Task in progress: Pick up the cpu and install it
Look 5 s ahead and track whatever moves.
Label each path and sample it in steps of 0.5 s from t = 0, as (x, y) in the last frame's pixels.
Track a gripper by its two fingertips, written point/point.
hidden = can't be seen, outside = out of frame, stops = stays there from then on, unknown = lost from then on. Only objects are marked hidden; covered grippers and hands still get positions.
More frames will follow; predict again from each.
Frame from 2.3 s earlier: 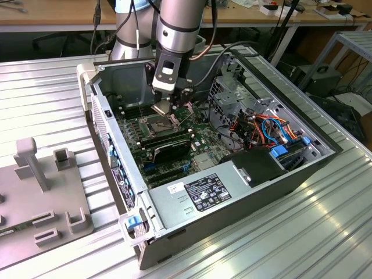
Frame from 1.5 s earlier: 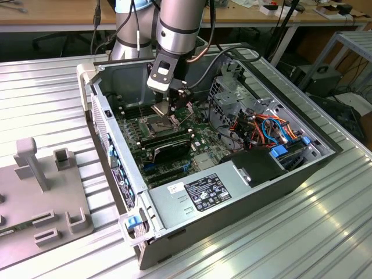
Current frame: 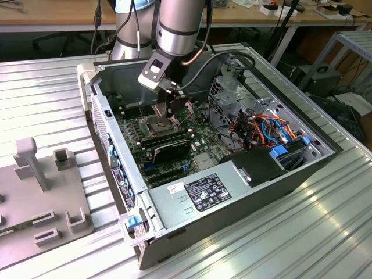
silver square CPU chip: (162, 110) (162, 111) (162, 112) (162, 113) (162, 113) (162, 114) (161, 116) stops
gripper: (169, 115)/(162, 103) (169, 115)/(162, 104) (169, 116)/(161, 104) (168, 117)/(161, 106) (168, 118)/(161, 106) (168, 119)/(160, 107) (167, 121)/(160, 109) stops

